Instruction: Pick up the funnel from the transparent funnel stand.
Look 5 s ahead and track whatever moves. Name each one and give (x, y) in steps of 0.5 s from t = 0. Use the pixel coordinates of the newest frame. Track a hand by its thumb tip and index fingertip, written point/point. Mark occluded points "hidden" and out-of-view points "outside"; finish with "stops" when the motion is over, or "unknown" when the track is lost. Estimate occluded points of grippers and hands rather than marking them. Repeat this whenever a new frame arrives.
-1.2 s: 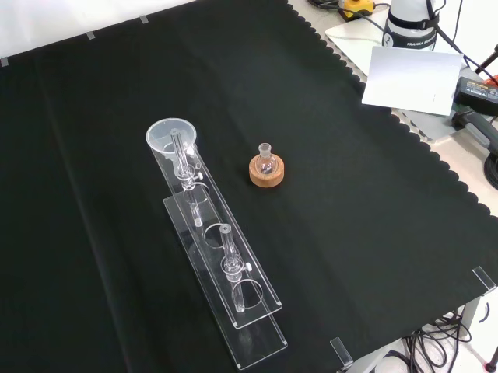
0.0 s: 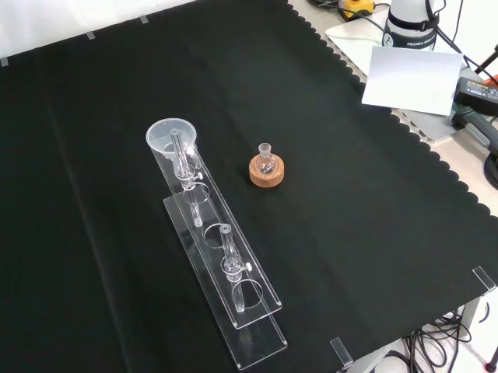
five-fingered robot hand: outside outside (212, 19)/(134, 9) (197, 65)/(118, 51) (202, 94)/(122, 85) (207, 122)/(126, 120) (208, 136)/(127, 138) (209, 143)/(129, 151) (210, 146)/(134, 157) (211, 146)/(139, 154) (210, 145)/(144, 149)

